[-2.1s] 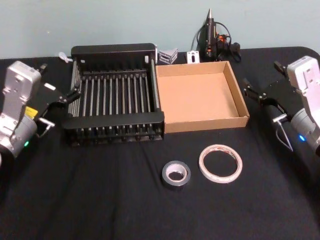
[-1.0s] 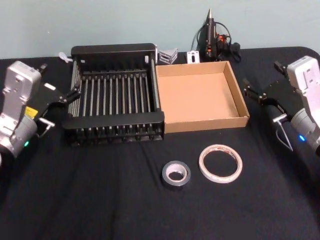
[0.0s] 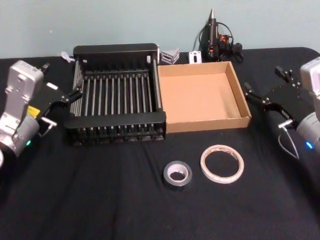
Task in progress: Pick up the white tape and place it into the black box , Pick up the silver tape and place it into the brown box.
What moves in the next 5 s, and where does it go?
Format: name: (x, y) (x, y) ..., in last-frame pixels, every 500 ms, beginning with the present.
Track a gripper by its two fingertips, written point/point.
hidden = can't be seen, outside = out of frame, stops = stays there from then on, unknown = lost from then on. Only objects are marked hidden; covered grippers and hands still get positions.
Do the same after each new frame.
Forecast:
right gripper: (246, 85)/(277, 68) (245, 103)/(275, 86) (241, 133)/(270, 116) (235, 157)/(262, 140) (231, 162)/(256, 143) (224, 163)/(248, 144) (220, 163)/(243, 144) (219, 164)/(243, 145) (221, 162)/(241, 146) (227, 158)/(237, 149) (231, 155)/(235, 151)

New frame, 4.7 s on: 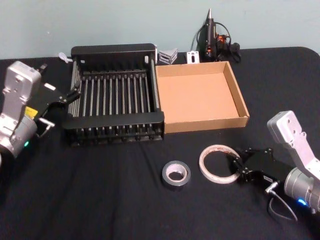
white tape roll: (221, 164) (223, 168) (223, 141) (215, 108) (183, 74) (149, 63) (134, 72) (119, 82) (121, 87) (123, 92) (125, 97)
right gripper: (230, 156)/(235, 151) (231, 155)/(235, 151) (232, 127)/(236, 123) (225, 93)/(229, 90) (194, 59)/(198, 55) (158, 47)/(162, 43) (141, 57)/(145, 53) (125, 67)/(129, 62) (122, 72)/(132, 59) (120, 78)/(136, 56) (122, 79)/(142, 50)

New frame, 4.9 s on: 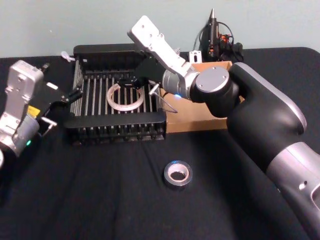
right gripper: (118, 82)/(138, 53) (136, 66)/(158, 40) (168, 80)/(192, 56) (188, 120)/(210, 95) (186, 146)/(206, 119) (178, 159)/(198, 132) (172, 170)/(191, 143) (171, 171)/(189, 145) (172, 172)/(191, 147) (175, 168)/(188, 150) (181, 162)/(186, 156)

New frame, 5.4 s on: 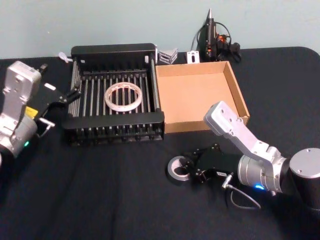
silver tape roll: (181, 170) (182, 155) (193, 104) (196, 77) (196, 78) (195, 85) stops
right gripper: (182, 161)/(186, 156) (184, 145)/(189, 139) (197, 95)/(202, 89) (200, 69)/(206, 65) (199, 70)/(205, 67) (198, 75)/(206, 71) (194, 77)/(210, 70) (189, 79)/(215, 67) (191, 70)/(220, 56) (197, 74)/(227, 58) (205, 93)/(234, 77)

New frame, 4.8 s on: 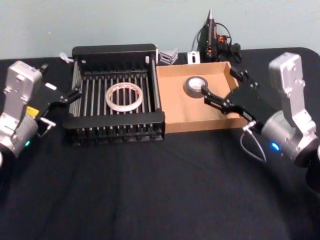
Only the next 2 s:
right gripper: (203, 89)/(232, 71) (207, 101)/(237, 86) (209, 98)/(239, 85) stops

